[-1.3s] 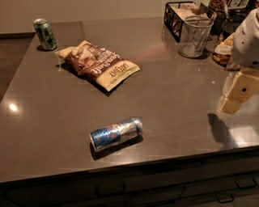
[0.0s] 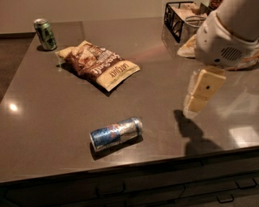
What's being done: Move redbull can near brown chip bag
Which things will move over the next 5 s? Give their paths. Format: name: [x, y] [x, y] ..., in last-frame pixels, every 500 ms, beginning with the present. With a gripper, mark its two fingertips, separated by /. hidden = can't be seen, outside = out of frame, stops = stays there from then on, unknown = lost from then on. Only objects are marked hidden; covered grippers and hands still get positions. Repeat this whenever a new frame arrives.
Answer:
blue and silver Red Bull can: [116, 134] [117, 135] [117, 135] [117, 135] [117, 135] [119, 125] [121, 115] [123, 105] [121, 95] [117, 93] [116, 92]
robot gripper: [189, 115]/[179, 53] [170, 131]/[153, 68] [158, 148]/[135, 87] [153, 151]/[131, 97] [147, 154]/[126, 107] [146, 139]/[131, 105] [144, 125]/[136, 103] [142, 112]/[140, 98] [138, 103]/[136, 90] [134, 100]/[132, 87] [132, 99]/[131, 86]

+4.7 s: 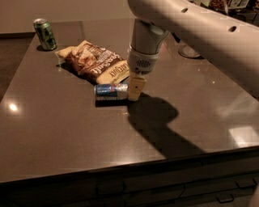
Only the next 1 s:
blue and silver Red Bull can: [116, 92] [116, 94] [115, 99]
robot gripper: [133, 99]/[131, 86] [132, 101]/[131, 84] [133, 108]/[130, 78]

